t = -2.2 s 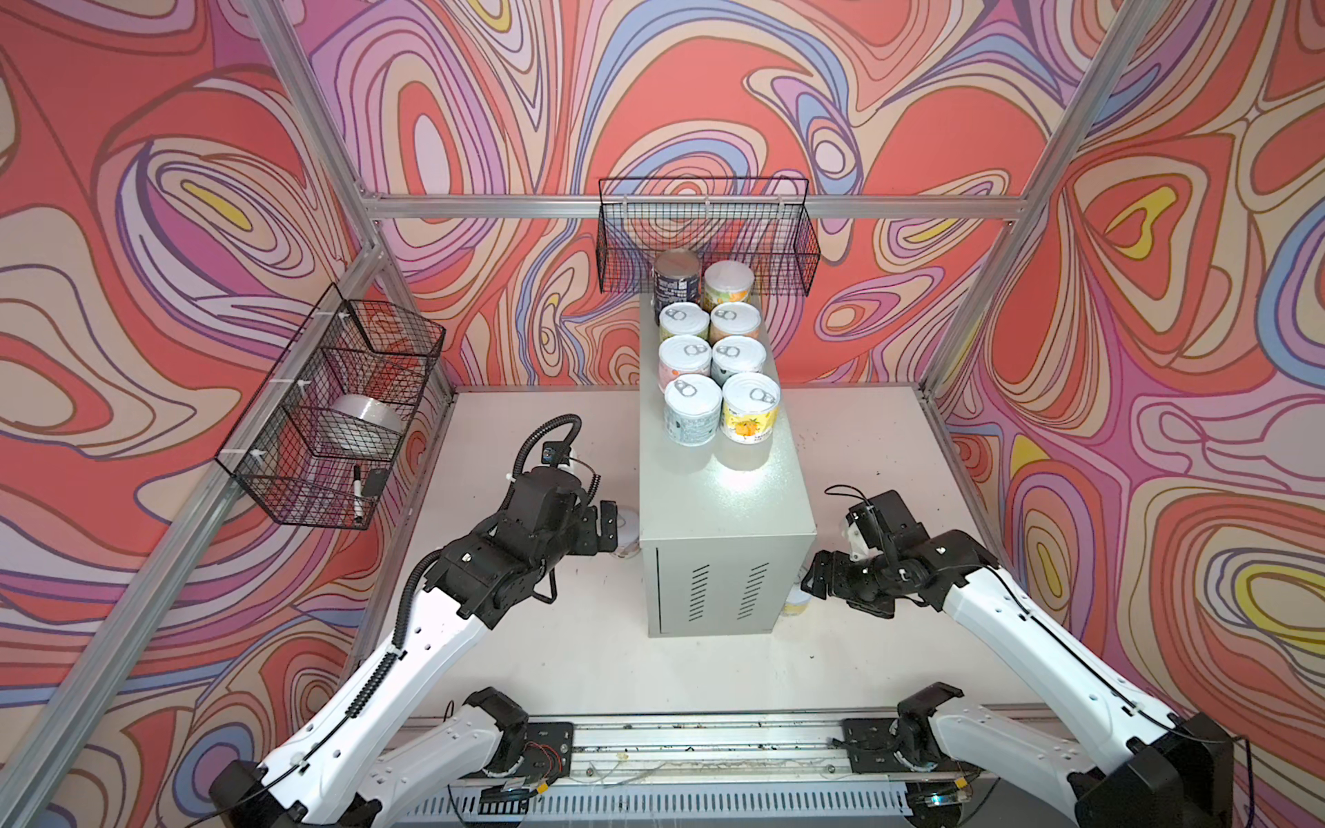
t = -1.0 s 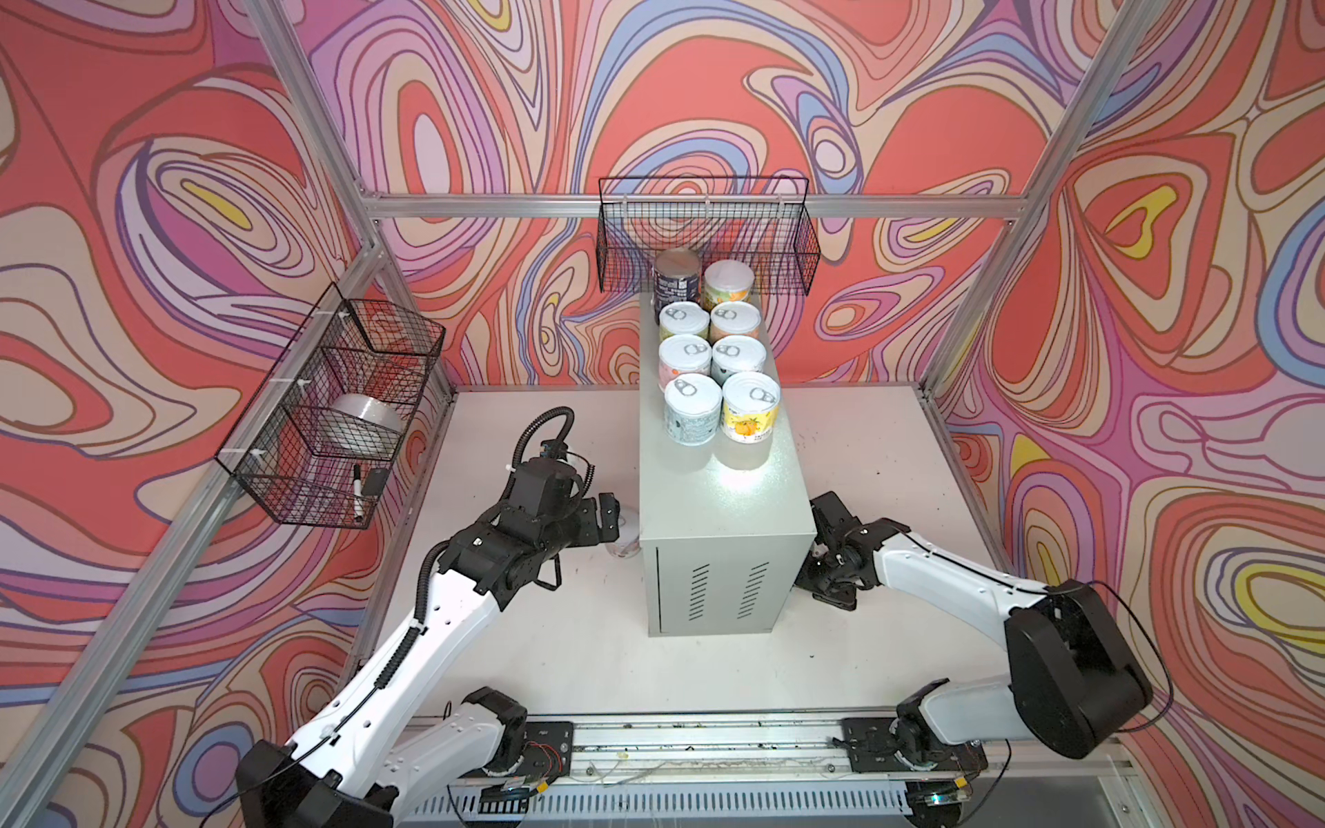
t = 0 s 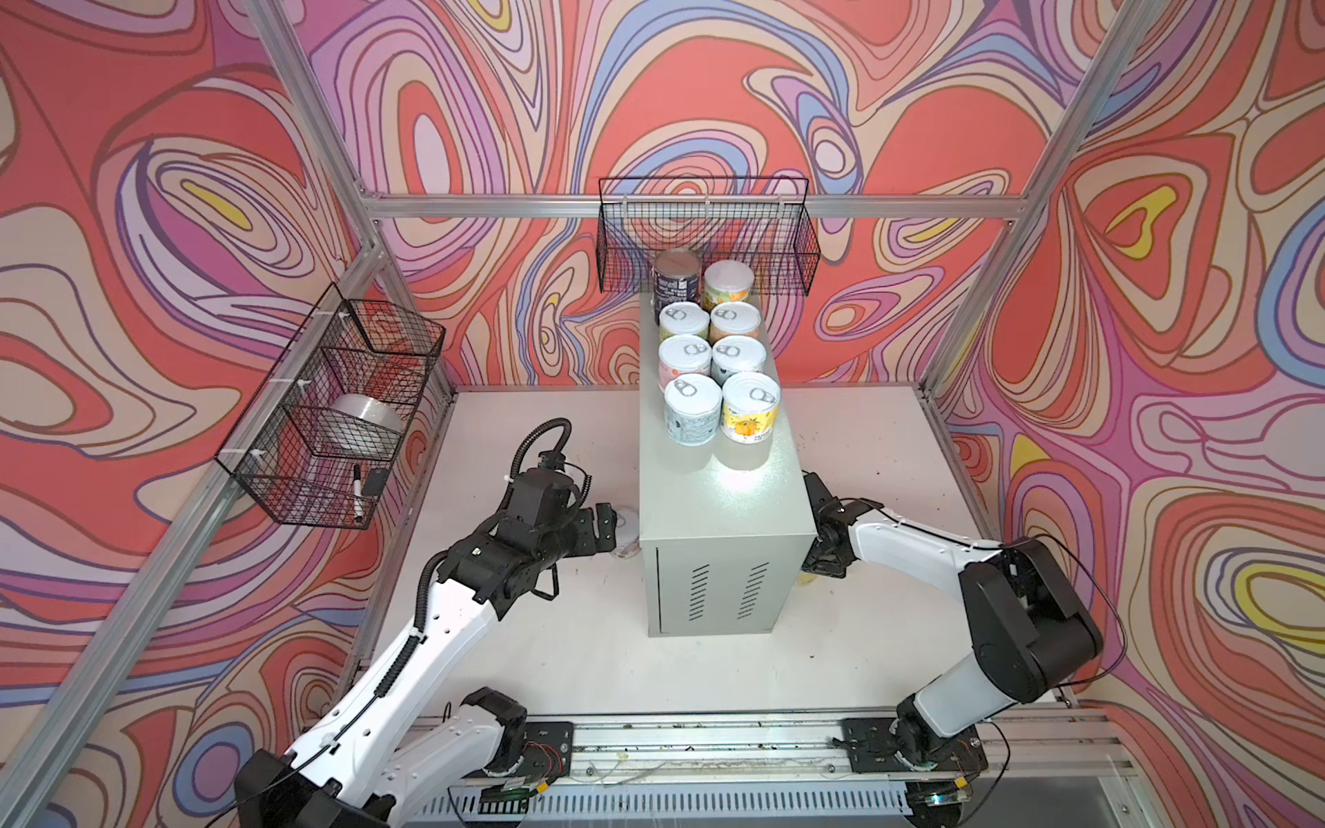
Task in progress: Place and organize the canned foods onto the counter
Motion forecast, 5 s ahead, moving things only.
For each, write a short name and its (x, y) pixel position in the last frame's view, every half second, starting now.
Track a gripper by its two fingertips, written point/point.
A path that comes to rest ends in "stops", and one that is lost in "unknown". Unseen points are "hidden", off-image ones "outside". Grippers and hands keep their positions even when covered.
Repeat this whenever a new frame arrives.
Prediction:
yellow-label can: (805, 569) (814, 562) (843, 516) (844, 461) (820, 445) (781, 453) (760, 460) stops
robot's right gripper: (778, 558)/(816, 565) (785, 562)/(823, 569) (822, 507)/(867, 512) (832, 437)/(879, 442) (803, 440)/(847, 441) (746, 447)/(792, 441) (740, 461)/(786, 452) (736, 461)/(785, 451) (734, 460)/(786, 449) (734, 461)/(786, 451) (736, 435)/(788, 430)

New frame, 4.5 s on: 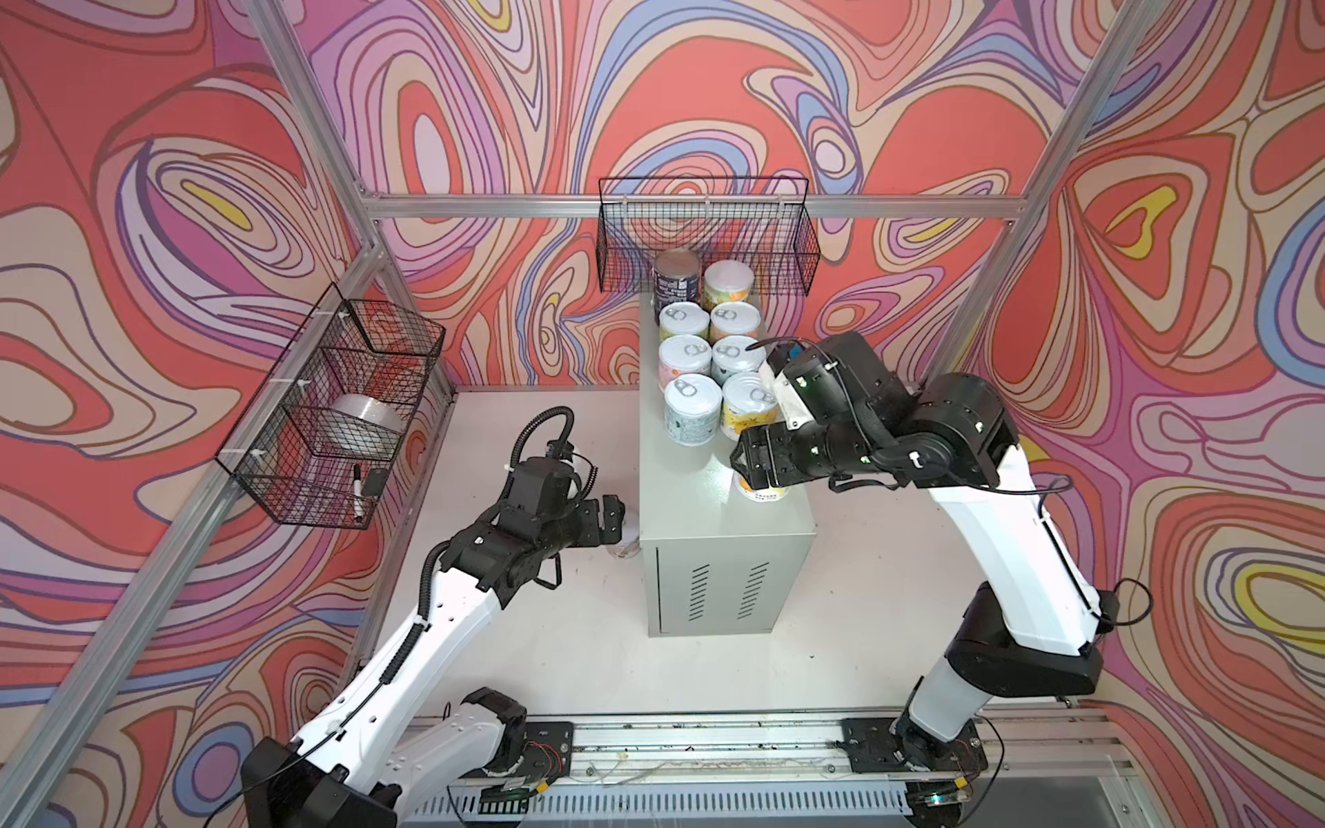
robot's left gripper: (567, 510)/(621, 509) (567, 509)/(621, 507) (566, 509)/(620, 507) (566, 508)/(620, 506) (572, 517)/(625, 516) (591, 536)/(640, 535) (594, 524)/(639, 525) (591, 524)/(632, 524) (598, 527)/(631, 527) (580, 535)/(615, 534) (534, 514)/(579, 513)
robot's right gripper: (734, 461)/(786, 451) (736, 435)/(788, 430) (741, 435)/(793, 431) (752, 422)/(805, 419) (850, 408)/(906, 418) (823, 417)/(878, 423) (821, 416)/(876, 422) (819, 418)/(874, 423) (835, 423)/(889, 433) (854, 441)/(901, 459) (853, 443)/(900, 461)

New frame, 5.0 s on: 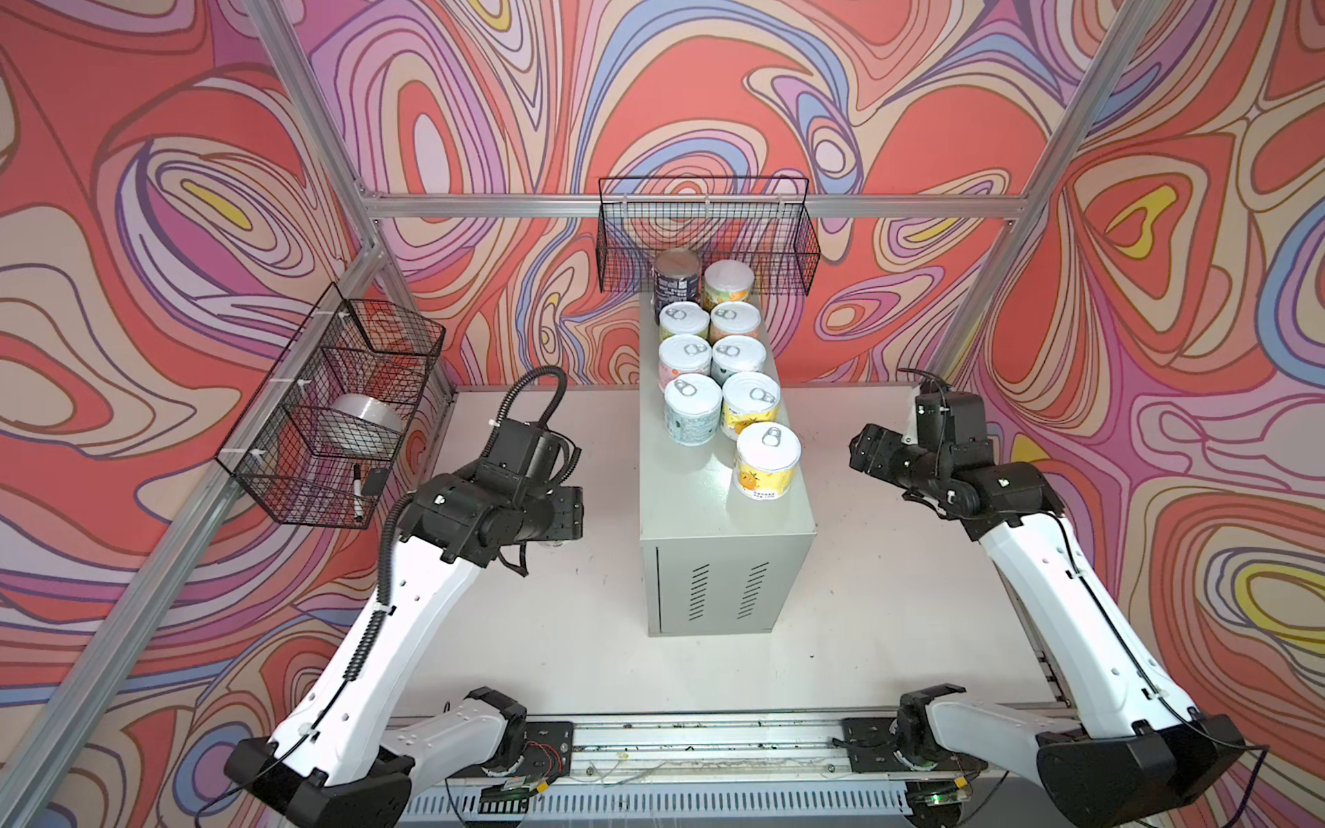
robot's left gripper: (534, 514)/(579, 513) (531, 453)/(582, 459) (642, 431)/(690, 451) (671, 448)/(716, 469) (673, 443)/(732, 469) (669, 428)/(734, 459) (634, 407)/(701, 436) (630, 443)/(692, 468) (636, 439)/(697, 463) (636, 442)/(697, 466) (649, 445)/(704, 467)
robot's right gripper: (853, 443)/(900, 461) (848, 450)/(894, 467) (849, 446)/(895, 463) (851, 442)/(896, 459) (847, 441)/(891, 458) (840, 412)/(876, 424) (844, 410)/(864, 408) (830, 440)/(836, 436) (813, 448)/(817, 446) (777, 460)/(782, 458) (787, 449)/(794, 447)

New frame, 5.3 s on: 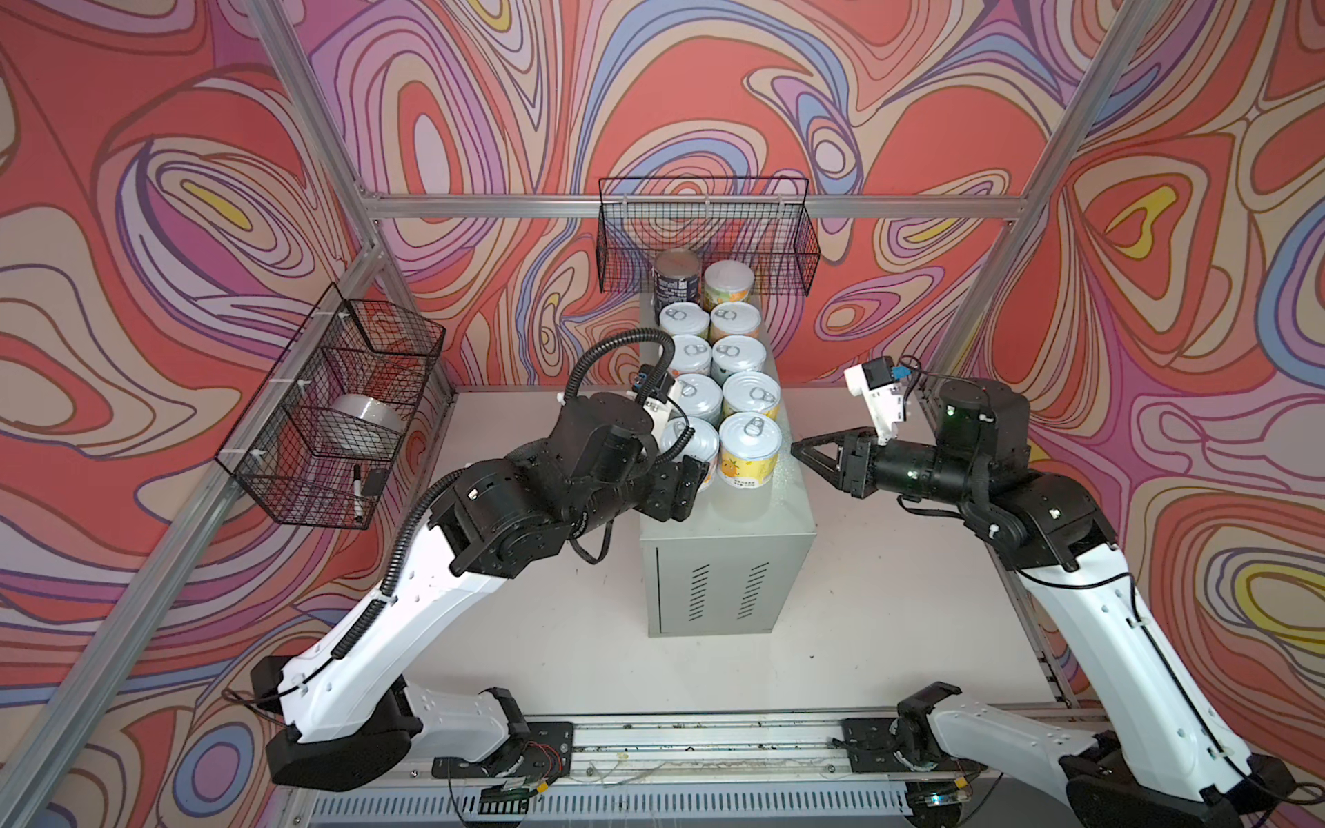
robot's left gripper: (653, 445)/(706, 467) (659, 444)/(709, 464) (632, 432)/(700, 457) (574, 434)/(643, 449) (603, 448)/(665, 464) (569, 445)/(636, 455) (544, 453)/(613, 459) (501, 472)/(561, 463) (473, 529)/(526, 516) (487, 518)/(537, 509) (496, 512)/(547, 505)
robot's right gripper: (792, 448)/(799, 446) (794, 441)/(803, 440) (792, 425)/(805, 425) (785, 410)/(797, 410) (780, 406)/(791, 407) (783, 401)/(793, 402) (806, 401)/(827, 404) (832, 448)/(877, 464) (839, 451)/(885, 465) (852, 454)/(904, 464) (840, 490)/(889, 497)

